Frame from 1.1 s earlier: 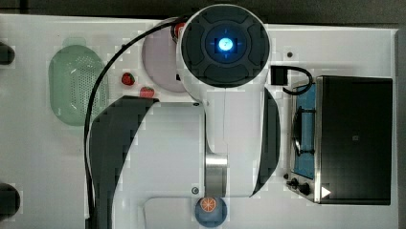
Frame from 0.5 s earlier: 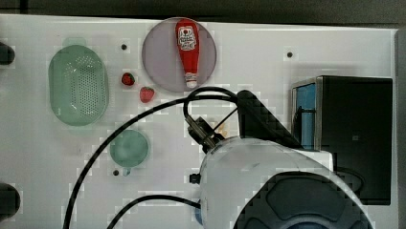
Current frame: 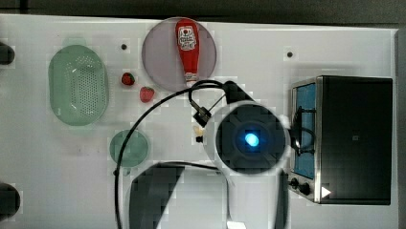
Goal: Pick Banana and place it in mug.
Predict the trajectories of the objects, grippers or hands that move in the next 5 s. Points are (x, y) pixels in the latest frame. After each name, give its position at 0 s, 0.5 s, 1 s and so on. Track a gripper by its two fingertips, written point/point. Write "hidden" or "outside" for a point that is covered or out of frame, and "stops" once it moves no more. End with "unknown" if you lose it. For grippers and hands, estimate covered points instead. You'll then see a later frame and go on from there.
peeled yellow toy banana: (210, 132) hidden hidden hidden hidden (202, 135) (201, 139) (200, 132) (190, 131) hidden (124, 155)
gripper: (236, 150)/(208, 123) (228, 150)/(201, 134) (228, 146)/(204, 134) (219, 138)/(196, 128) (216, 141)/(197, 134) (211, 132)/(200, 127) (216, 142)/(204, 137) (220, 129)/(205, 122) (182, 128)/(166, 119) (125, 142)/(111, 134) (126, 152)/(115, 144)

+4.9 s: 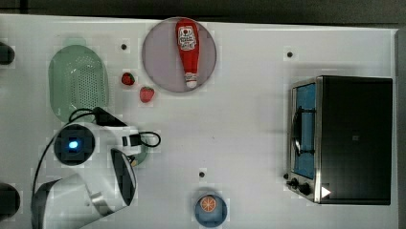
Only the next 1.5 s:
gripper: (123, 150)/(111, 142) (137, 157)/(118, 140) (137, 155)/(116, 136) (151, 131)/(121, 103)

